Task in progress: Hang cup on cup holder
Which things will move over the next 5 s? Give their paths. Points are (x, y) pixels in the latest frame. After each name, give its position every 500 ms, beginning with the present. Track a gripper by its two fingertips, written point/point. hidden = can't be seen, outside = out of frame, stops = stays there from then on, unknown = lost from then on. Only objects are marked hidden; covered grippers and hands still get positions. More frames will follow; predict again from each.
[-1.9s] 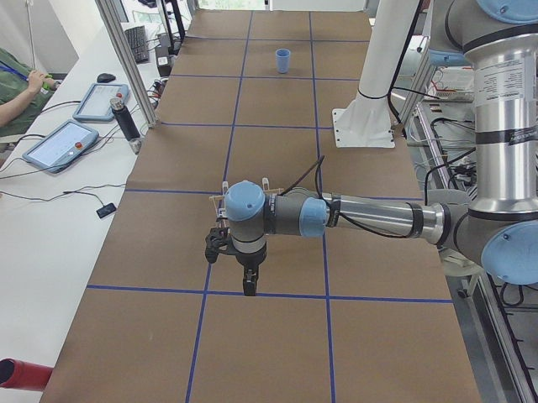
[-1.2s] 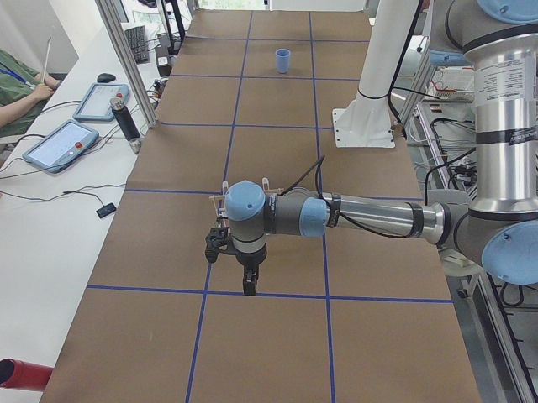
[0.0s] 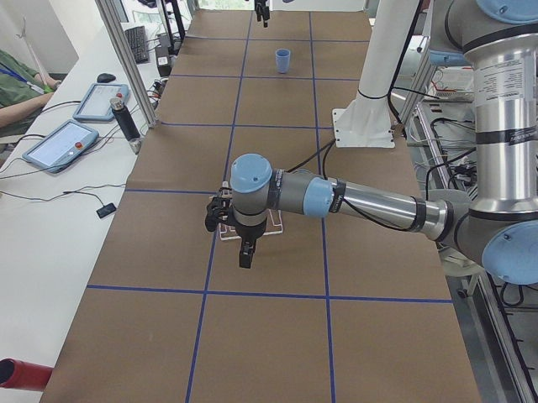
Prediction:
light blue cup: (282, 60) (282, 60) (282, 60) (282, 60) (282, 61) (279, 61) (277, 62) (271, 60) (268, 53) (279, 38) (286, 24)
robot's left gripper: (247, 265)/(254, 237) (247, 263)/(253, 235) (247, 263)/(254, 235) (247, 263)/(254, 236) (247, 263)/(254, 236) (247, 263)/(254, 235) (238, 242)/(246, 216) (228, 197)/(233, 171) (236, 156)/(238, 129) (250, 116)/(250, 88) (264, 73)/(263, 44)
robot's right gripper: (265, 29)/(259, 24) (273, 40)/(266, 37) (279, 50)/(273, 46) (282, 54)/(275, 50) (283, 56)/(277, 52) (281, 56)/(280, 55) (275, 57)/(274, 56) (263, 58)/(262, 58) (267, 53)/(267, 53) (278, 41)/(278, 42) (284, 24)/(284, 25)

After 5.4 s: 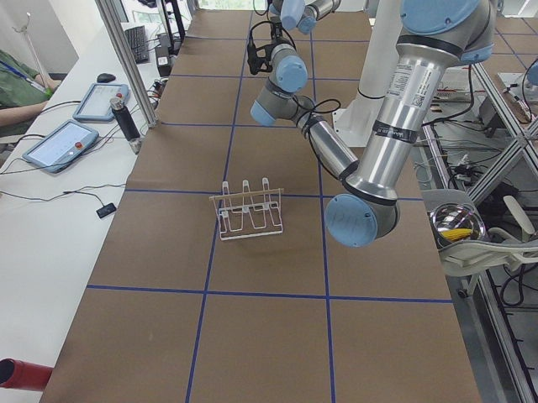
light blue cup: (292, 13) (297, 12) (302, 12) (307, 12) stops
robot's left gripper: (276, 52)/(274, 24) (288, 40)/(284, 13) (297, 39)/(292, 13) (303, 39)/(298, 14) (310, 37)/(305, 12) (313, 35)/(308, 10) stops
robot's right gripper: (291, 18)/(291, 19) (298, 19)/(298, 20) (304, 21)/(304, 22) (305, 22)/(304, 23) (305, 23)/(304, 24) (305, 23)/(305, 24) (306, 23)/(305, 24) (306, 24)/(306, 25) (307, 23)/(307, 24) (307, 23)/(307, 25) (306, 13)/(304, 33)

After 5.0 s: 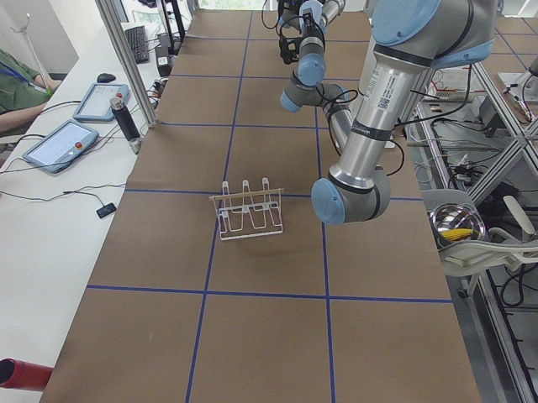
light blue cup: (311, 14) (297, 20) (282, 27) (259, 63) (238, 97) (222, 120) (207, 143) (203, 158) (207, 168) (210, 173) (213, 175)
robot's left gripper: (313, 31)/(310, 13) (311, 32)/(307, 13) (286, 42)/(283, 23) (256, 87)/(255, 66) (234, 118)/(235, 98) (218, 144)/(221, 127) (201, 154)/(206, 140) (202, 169)/(207, 156) (206, 172)/(211, 159) (209, 172)/(214, 159) (212, 174)/(217, 161)
robot's right gripper: (306, 14)/(304, 32) (301, 11)/(298, 35) (264, 22)/(261, 40) (222, 31)/(222, 35) (221, 30)/(221, 25) (234, 33)/(233, 25) (240, 35)/(240, 27) stops

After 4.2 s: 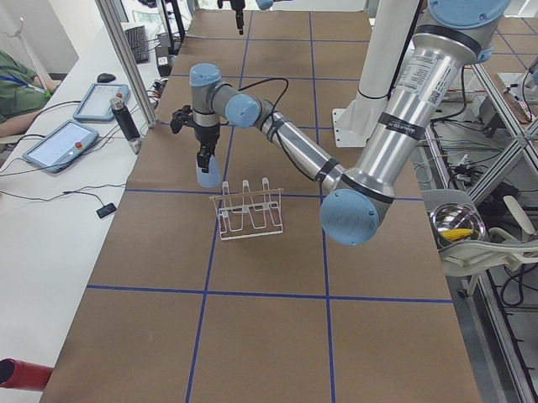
light blue cup: (208, 171) (211, 174) (214, 176) (217, 179) (221, 184) (224, 189) (226, 194) stops
robot's left gripper: (206, 172)/(212, 159) (210, 172)/(215, 159) (213, 175)/(218, 162) (215, 178)/(221, 164) (219, 184)/(224, 171) (219, 191)/(224, 178) (219, 186)/(225, 169) (211, 188)/(221, 170) (212, 224)/(221, 201) (217, 272)/(222, 245) (230, 300)/(234, 270)
robot's right gripper: (242, 36)/(242, 28) (242, 36)/(242, 28) (242, 36)/(242, 27) (242, 36)/(242, 27) (242, 36)/(242, 28) (242, 36)/(243, 28) (244, 36)/(245, 28) (246, 33)/(246, 26) (247, 27)/(247, 19) (251, 20)/(253, 12) (257, 11)/(260, 4)

